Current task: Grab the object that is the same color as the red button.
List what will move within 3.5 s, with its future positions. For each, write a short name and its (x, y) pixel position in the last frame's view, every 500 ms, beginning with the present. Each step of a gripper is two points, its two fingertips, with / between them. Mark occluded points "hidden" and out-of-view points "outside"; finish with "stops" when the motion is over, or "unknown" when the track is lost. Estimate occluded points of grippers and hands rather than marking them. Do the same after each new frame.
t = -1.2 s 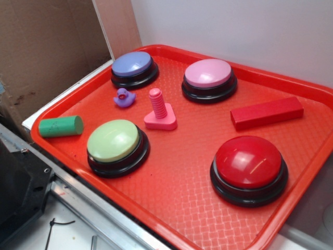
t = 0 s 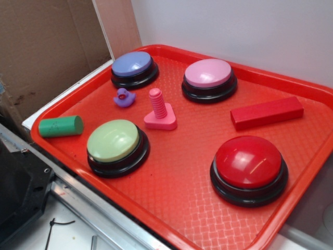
red rectangular block: (267, 113) (267, 113) (267, 113) (267, 113) (267, 113) (267, 113) (266, 113) (246, 87)
robot's right gripper: outside outside outside (215, 17)/(233, 38) (246, 60)/(257, 82) (246, 108)/(253, 133) (245, 113)/(253, 133) (227, 103)/(238, 121)

